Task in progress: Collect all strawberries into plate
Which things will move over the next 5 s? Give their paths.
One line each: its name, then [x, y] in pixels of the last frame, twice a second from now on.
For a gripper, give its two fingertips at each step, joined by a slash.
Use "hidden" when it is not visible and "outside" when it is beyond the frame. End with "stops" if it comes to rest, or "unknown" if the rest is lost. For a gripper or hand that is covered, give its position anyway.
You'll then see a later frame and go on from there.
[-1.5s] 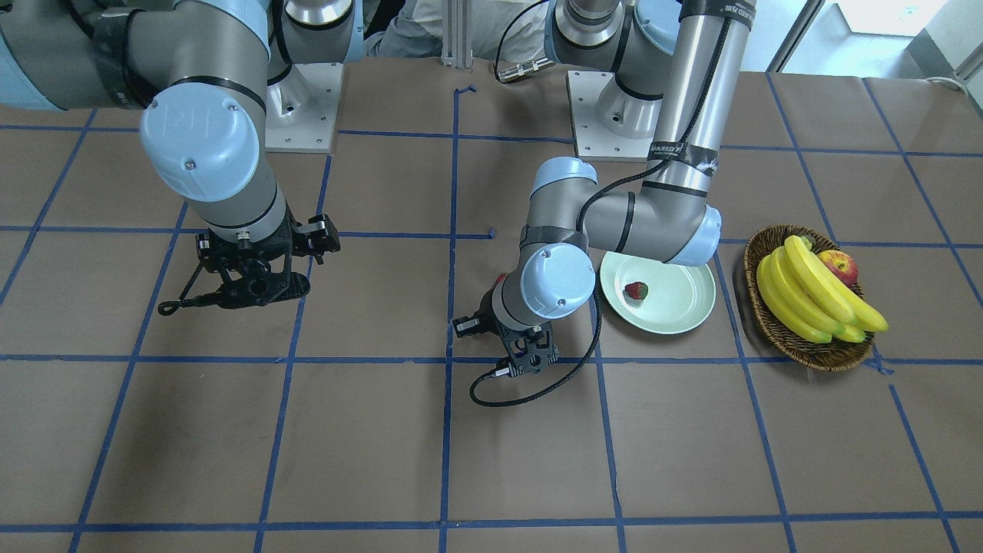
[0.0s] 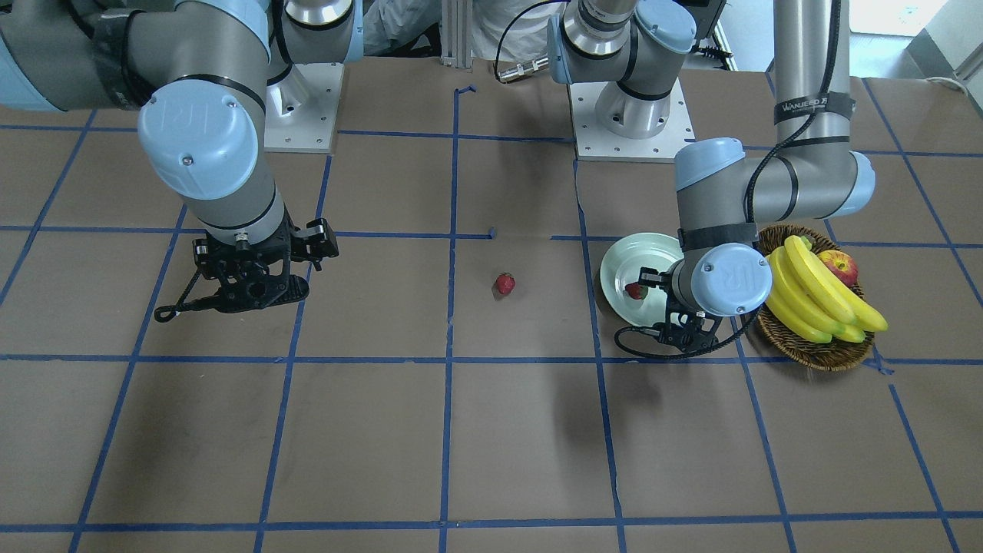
robot's left gripper: [681, 286]/[662, 283] [696, 287]/[676, 282] [702, 300]/[652, 290] [628, 299]/[572, 298] [547, 303]/[495, 303] [527, 303]/[481, 302] [509, 300]/[496, 300] [510, 297]/[510, 297] [518, 296]/[502, 296] [534, 285]/[491, 286] [521, 283]/[503, 283]

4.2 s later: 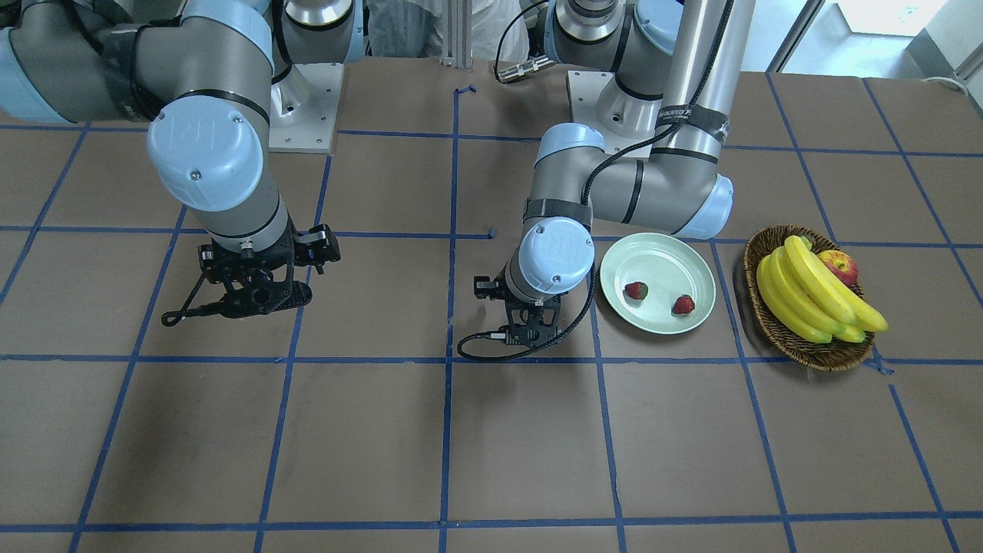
robot's left gripper: [525, 294]/[496, 294] [533, 283]/[492, 284] [521, 284]/[504, 284] [574, 286]/[555, 285] [649, 276]/[631, 273] [670, 275]/[651, 271] [699, 290]/[645, 279] [727, 302]/[663, 301] [723, 263]/[654, 269] [722, 235]/[649, 234] [694, 251]/[625, 249]
robot's right gripper: [318, 270]/[251, 282] [319, 272]/[251, 284] [319, 276]/[252, 288] [318, 277]/[251, 289] [316, 278]/[248, 290] [313, 279]/[245, 291] [301, 277]/[232, 290] [286, 267]/[213, 278] [287, 250]/[209, 252] [281, 195]/[198, 195] [284, 188]/[201, 189]

